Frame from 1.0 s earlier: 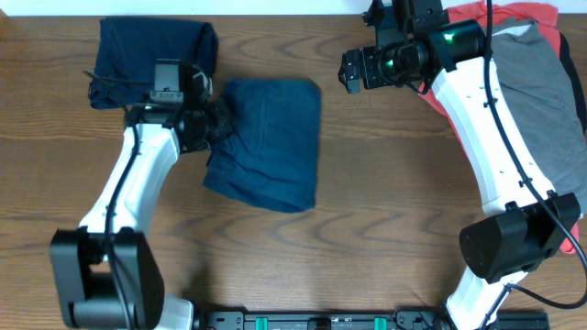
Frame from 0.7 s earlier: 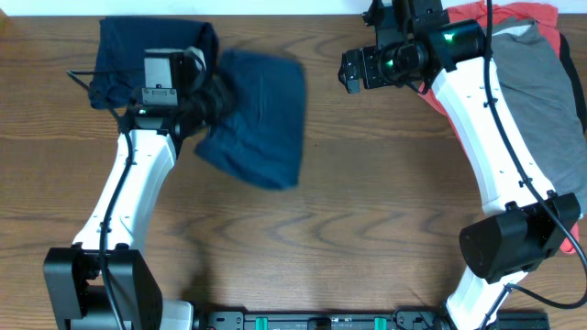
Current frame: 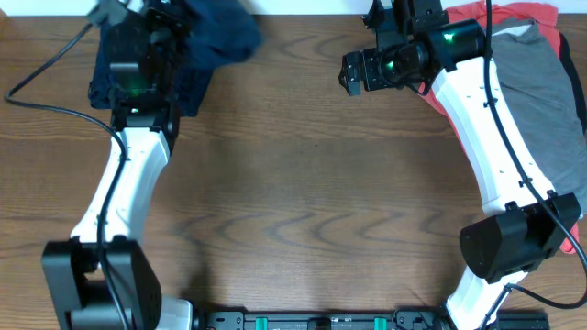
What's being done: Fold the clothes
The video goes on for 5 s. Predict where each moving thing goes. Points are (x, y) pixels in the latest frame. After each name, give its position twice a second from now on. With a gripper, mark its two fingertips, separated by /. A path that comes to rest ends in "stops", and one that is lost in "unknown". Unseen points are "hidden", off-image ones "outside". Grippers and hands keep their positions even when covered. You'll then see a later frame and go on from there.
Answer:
folded navy garment: (210, 29) (191, 35) (173, 41) (163, 50) (155, 60) (155, 64) stops
robot's left gripper: outside (132, 4)/(132, 3) outside (138, 17)/(138, 16) (139, 108)/(153, 86) (96, 63)/(131, 46) (106, 29)/(148, 22) (134, 60)/(171, 56) (96, 25)/(144, 18) outside (66, 18)/(125, 11)
robot's right gripper: (342, 79)/(386, 72) (342, 78)/(386, 71) (344, 77)/(388, 70) (344, 77)/(388, 70) (342, 80)/(386, 73) (341, 80)/(383, 74) (340, 81)/(383, 74) (341, 81)/(383, 74) (349, 69)/(396, 57) (394, 54)/(458, 32) (421, 64)/(488, 47)

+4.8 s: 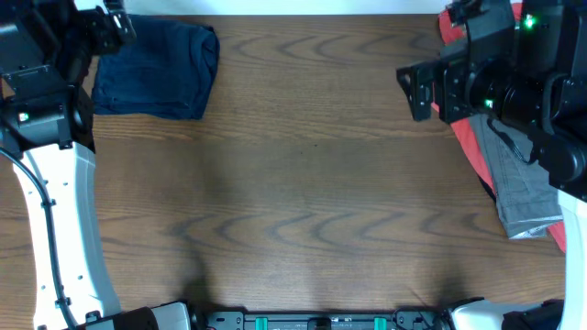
robot's left gripper: (56, 1)/outside (80, 45)/(136, 37) (92, 71)/(145, 61) (92, 71)/(145, 61) (92, 71)/(145, 61) (96, 83)/(149, 73) (145, 108)/(199, 114) (169, 182)/(217, 188) stops
robot's right gripper: (401, 73)/(465, 51) (462, 99)/(528, 95) (439, 177)/(494, 176) (430, 183)/(481, 181) stops

